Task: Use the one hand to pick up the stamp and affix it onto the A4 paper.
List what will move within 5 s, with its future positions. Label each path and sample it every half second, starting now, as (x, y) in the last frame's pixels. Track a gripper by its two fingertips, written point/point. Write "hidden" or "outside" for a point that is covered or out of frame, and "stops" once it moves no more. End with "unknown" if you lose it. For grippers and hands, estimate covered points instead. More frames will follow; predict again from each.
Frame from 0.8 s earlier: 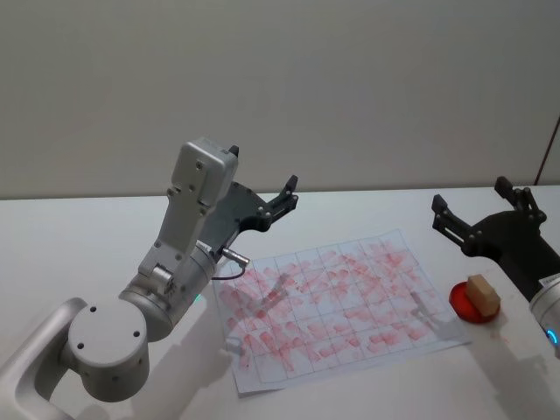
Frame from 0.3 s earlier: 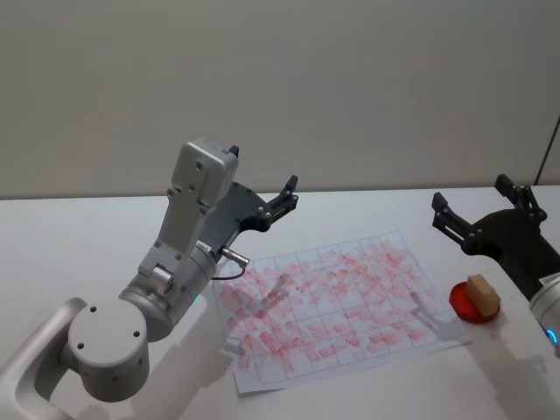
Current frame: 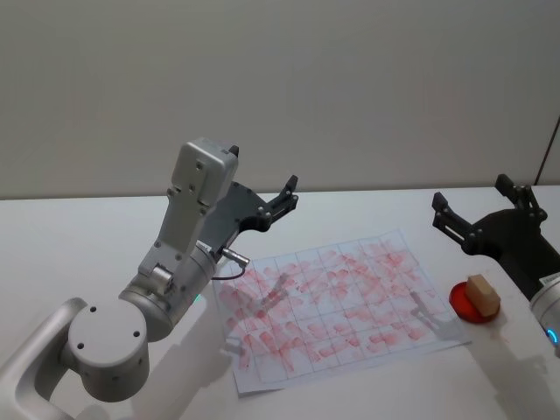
wooden block stamp: (482, 296) (482, 296) (482, 296) (482, 296) (482, 296) (482, 295) (481, 295) (480, 295) (472, 284) (449, 256) (397, 249)
robot's right gripper: (437, 200)/(496, 182) (437, 201)/(496, 182) (444, 221)/(504, 204) (458, 271)/(518, 257) (466, 298)/(524, 282) (456, 301)/(509, 283) (454, 298)/(493, 284) (465, 294)/(479, 289) (465, 291)/(476, 286) (439, 257)/(450, 250) (386, 251)/(395, 243)

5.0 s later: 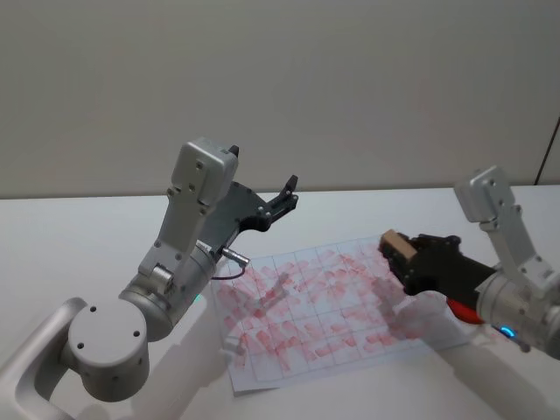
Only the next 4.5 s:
wooden block stamp: (397, 249) (375, 284) (372, 307) (370, 308) (378, 267) (418, 239) (460, 255) (472, 272) (470, 284) (468, 290)
robot's right gripper: (386, 251)/(395, 243) (360, 286)/(369, 278) (361, 315)/(369, 308) (360, 315)/(368, 307) (364, 267)/(373, 260) (404, 234)/(415, 228) (452, 253)/(464, 249) (461, 274)/(472, 269) (459, 286)/(470, 282) (456, 292)/(469, 287)

